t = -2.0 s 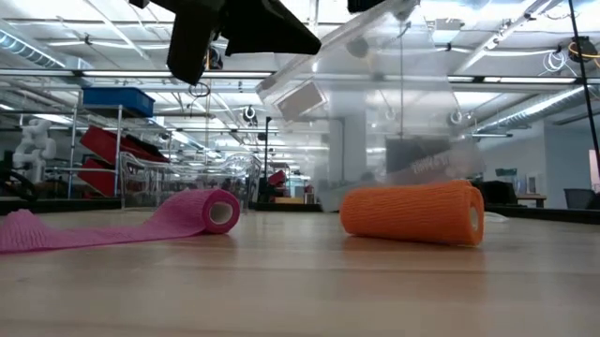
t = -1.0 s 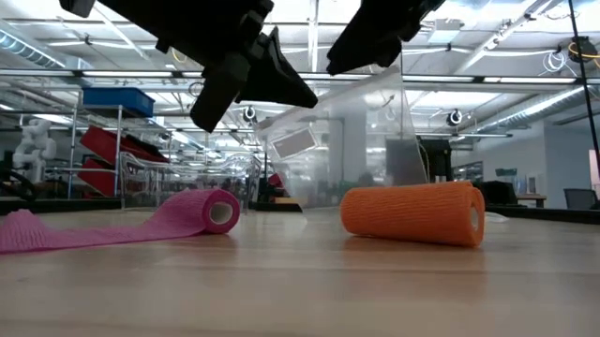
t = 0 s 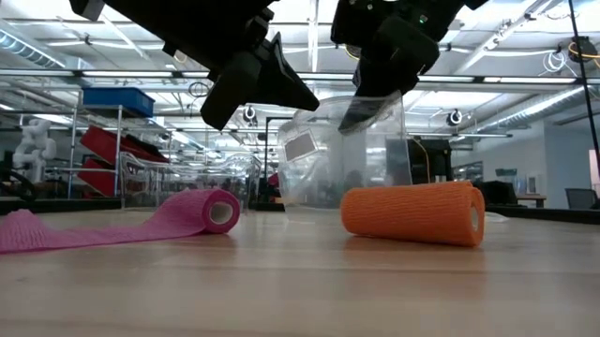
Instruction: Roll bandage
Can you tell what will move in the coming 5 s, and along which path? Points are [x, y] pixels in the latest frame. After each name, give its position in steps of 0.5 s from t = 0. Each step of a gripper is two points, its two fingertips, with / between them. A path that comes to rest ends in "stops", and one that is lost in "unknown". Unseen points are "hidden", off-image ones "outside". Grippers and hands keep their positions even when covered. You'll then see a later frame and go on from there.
clear zipper bag: [344, 155] [338, 138] [342, 119] [341, 117] [341, 113] [342, 110] [342, 122] [342, 137] [342, 152] [342, 157] [328, 158]
robot's left gripper: [315, 103]/[315, 103] [312, 110]/[312, 110] [320, 90]/[320, 91] [325, 71]/[331, 77] [317, 67]/[325, 73] [320, 86]/[325, 92] [320, 99]/[321, 99] [321, 117]/[321, 117] [328, 118]/[328, 117] [340, 107]/[341, 106] [334, 108]/[335, 107]
robot's right gripper: [342, 131]/[342, 131] [326, 85]/[326, 85] [337, 75]/[337, 75] [346, 78]/[346, 78] [346, 78]/[346, 78] [341, 73]/[341, 73] [343, 75]/[343, 75] [364, 63]/[359, 58] [349, 125]/[342, 111] [354, 127]/[353, 125] [369, 143]/[369, 143]

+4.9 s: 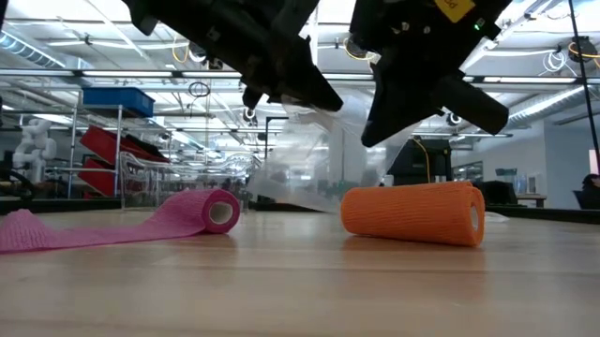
orange bandage roll: [412, 213] [412, 213] [412, 213] [412, 213] [412, 213] [399, 212] [394, 204] [376, 145] [388, 158] [396, 174] [404, 191]
clear zipper bag: [330, 157] [322, 159] [337, 149] [325, 147] [321, 167] [326, 172] [326, 173] [328, 189] [319, 194] [318, 191] [319, 187]
robot's left gripper: [338, 106]/[339, 105] [323, 113]/[323, 113] [317, 126]/[318, 126] [306, 91]/[307, 91] [311, 140]/[311, 140] [316, 148]/[317, 148] [316, 150]/[317, 150] [321, 169]/[322, 169] [336, 170]/[337, 170] [345, 161]/[346, 161] [346, 164]/[347, 164]
robot's right gripper: [368, 143]/[368, 143] [373, 149]/[373, 149] [369, 73]/[366, 71] [401, 94]/[395, 98] [432, 155]/[426, 170] [424, 224]/[424, 223] [421, 216]/[420, 216] [397, 154]/[400, 156] [409, 167]/[412, 168] [425, 199]/[429, 198] [426, 203]/[429, 202]

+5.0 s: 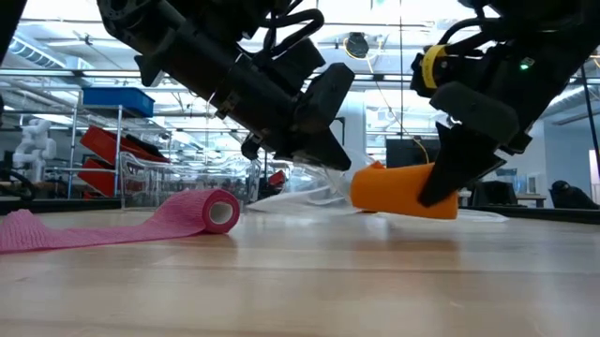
orange bandage roll: [404, 191] [408, 191] [404, 168] [396, 167] [384, 172] [368, 168] [389, 169] [400, 152] [441, 108] [455, 58] [466, 17]
clear zipper bag: [319, 187] [326, 187] [321, 192] [314, 183] [312, 177] [302, 179] [317, 175] [322, 139] [336, 104] [354, 98] [379, 65]
robot's left gripper: [346, 164]/[347, 164] [343, 165]/[344, 165] [343, 165]/[345, 165] [362, 150]/[363, 150] [368, 150]/[369, 150] [375, 159]/[377, 158] [385, 154]/[386, 153] [402, 124]/[403, 122] [419, 41]/[418, 38] [419, 11]/[418, 7] outside
robot's right gripper: [426, 203]/[429, 202] [437, 199]/[436, 202] [427, 175]/[429, 176] [417, 169]/[420, 171] [402, 178]/[406, 180] [387, 168]/[393, 173] [421, 162]/[425, 173] [405, 134]/[408, 147] [467, 66]/[447, 93] outside/[450, 31] outside

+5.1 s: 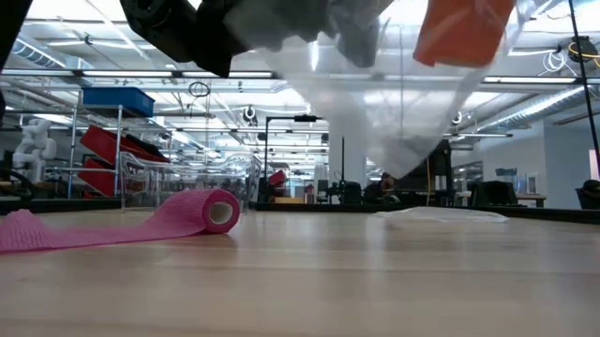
orange bandage roll: [469, 9] [462, 2] [459, 3] [455, 25] [434, 76] [420, 105] [415, 98] [403, 83] [378, 56] [388, 96] [407, 152]
clear zipper bag: [384, 58] [386, 42] [388, 43] [387, 70] [370, 116] [356, 136] [348, 117] [337, 90] [326, 54] [345, 98] [372, 161]
robot's left gripper: outside outside outside outside [394, 65]/[394, 61] [390, 63]/[390, 60] [393, 56]/[393, 52] [399, 41]/[398, 37] outside [391, 23]/[390, 19] [363, 127]/[363, 124]
robot's right gripper: outside outside outside outside [514, 70]/[514, 70] [504, 37]/[498, 44] [481, 78]/[468, 88] [440, 86]/[436, 90] [420, 96]/[419, 100] [447, 59]/[443, 68] [508, 21]/[496, 34]

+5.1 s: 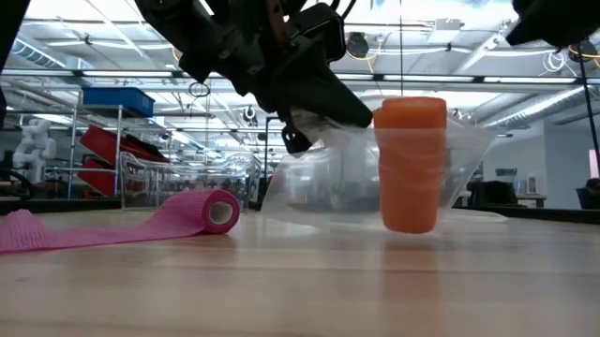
orange bandage roll: [411, 164] [414, 158] [425, 136] [417, 140] [402, 139] [404, 110] [401, 74] [403, 69] [409, 61] [412, 50] [413, 52]
clear zipper bag: [377, 174] [375, 173] [373, 157] [380, 163] [369, 154] [391, 129] [404, 91] [408, 79] [414, 71] [422, 61] [425, 61]
robot's left gripper: [367, 122]/[366, 119] [370, 112]/[370, 109] [383, 82]/[382, 79] [388, 103]/[388, 97] [382, 70]/[384, 49] [342, 26]/[342, 7] [327, 16]/outside [298, 58]/[296, 46] [301, 72]/[300, 64] [328, 58]/[328, 49] [332, 68]/[333, 66]
robot's right gripper: [531, 25]/[509, 43] [472, 123]/[451, 127] [462, 139]/[453, 138] [453, 135]/[453, 135] [437, 137]/[437, 137] [434, 66]/[434, 66] [428, 30]/[428, 30] [427, 4]/[427, 4] outside outside outside

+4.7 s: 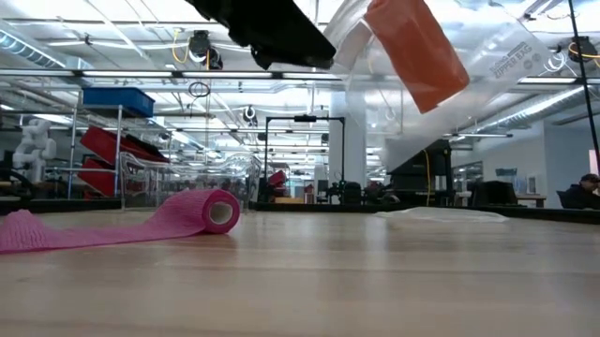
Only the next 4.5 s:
orange bandage roll: [416, 49] [412, 54] [356, 119] [364, 122] [372, 133] [369, 132] [358, 123] [348, 114] [347, 114] [352, 120]
clear zipper bag: [429, 60] [422, 62] [355, 120] [359, 122] [364, 132] [361, 129] [353, 117] [345, 106] [346, 104] [353, 108]
robot's left gripper: [331, 64]/[332, 56] [332, 67]/[332, 66] [310, 91]/[310, 90] [308, 91]/[308, 90] [308, 92]/[307, 90] [311, 82]/[310, 80] [293, 63]/[292, 59] [303, 28]/[301, 24] [294, 34]/[293, 32] [299, 33]/[299, 32]
robot's right gripper: outside outside outside outside/[343, 27] [331, 61]/[327, 75] [334, 71]/[334, 71] [344, 36]/[344, 36] [338, 28]/[338, 28] [338, 30]/[338, 30] [344, 37]/[344, 37]

